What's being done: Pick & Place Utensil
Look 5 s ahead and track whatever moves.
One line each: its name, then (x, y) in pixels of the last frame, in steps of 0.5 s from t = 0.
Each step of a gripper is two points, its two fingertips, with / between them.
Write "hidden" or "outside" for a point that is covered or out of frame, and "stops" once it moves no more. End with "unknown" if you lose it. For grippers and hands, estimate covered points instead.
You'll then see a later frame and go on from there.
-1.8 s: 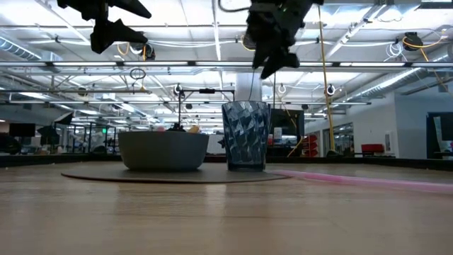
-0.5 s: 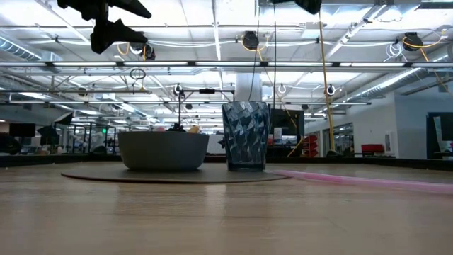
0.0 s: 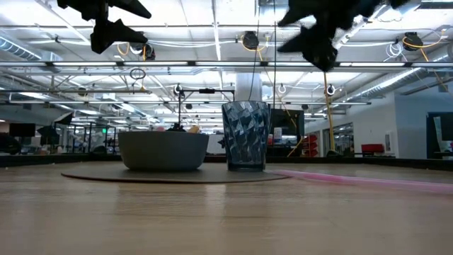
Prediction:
pink straw: (365, 181) (365, 181) (365, 181) (365, 181) (365, 181) (365, 181) (365, 183) (366, 182) (369, 180) (388, 174) (390, 119)
robot's left gripper: (148, 39)/(151, 16) (148, 40)/(151, 17) (148, 41)/(152, 18) (145, 45)/(149, 23) (144, 47)/(148, 25) stops
robot's right gripper: (277, 25)/(278, 49) (264, 13)/(264, 46) (261, 61)/(273, 81) (279, 124)/(290, 132) (287, 154)/(298, 158) (302, 169)/(313, 171) (299, 169)/(310, 172) (326, 192)/(332, 191) (351, 194)/(351, 194) (356, 176)/(356, 176) (351, 124)/(351, 124)

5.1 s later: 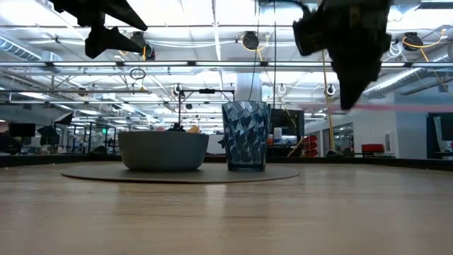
pink straw: (391, 108) (364, 40) (296, 31) (250, 37) (252, 56) (252, 63) (249, 73) (248, 82) (253, 90) (256, 95) (256, 96)
robot's right gripper: (346, 111)/(346, 111) (298, 25)/(298, 25) outside outside (252, 18)/(252, 18) (252, 25)/(252, 25) (244, 35)/(244, 35) (244, 43)/(244, 43) (251, 52)/(251, 53) (254, 56)/(254, 56) (254, 57)/(255, 60)

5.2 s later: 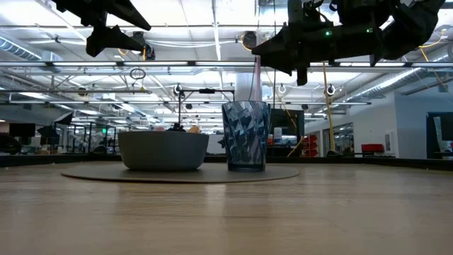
pink straw: (256, 96) (260, 95) (265, 95) (269, 95) stops
robot's left gripper: (145, 48)/(151, 28) (145, 48)/(151, 28) (145, 48)/(151, 28) (145, 49)/(152, 29) (156, 26)/(161, 3) (159, 13)/outside outside outside outside outside (138, 7)/outside
robot's right gripper: (253, 52)/(256, 59) (255, 28)/(258, 41) outside/(275, 7) outside outside outside/(310, 10) outside outside outside outside outside

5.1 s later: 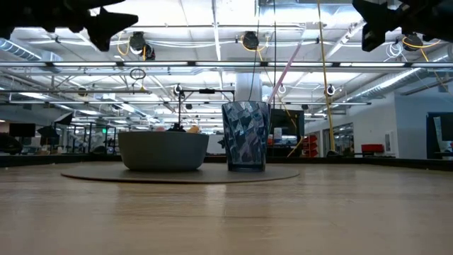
robot's left gripper: (137, 13)/outside (123, 21)/(109, 2) (112, 25)/(91, 4) (116, 30)/(95, 12) (107, 33)/(87, 16) (108, 38)/(90, 25) (109, 60)/(91, 49) (111, 68)/(94, 56) stops
robot's right gripper: outside/(353, 1) outside/(358, 2) outside/(357, 2) outside outside/(355, 1) outside/(355, 1) outside/(356, 1) outside/(360, 6) (373, 15)/(355, 32) (372, 53)/(355, 66) (375, 89)/(359, 99)

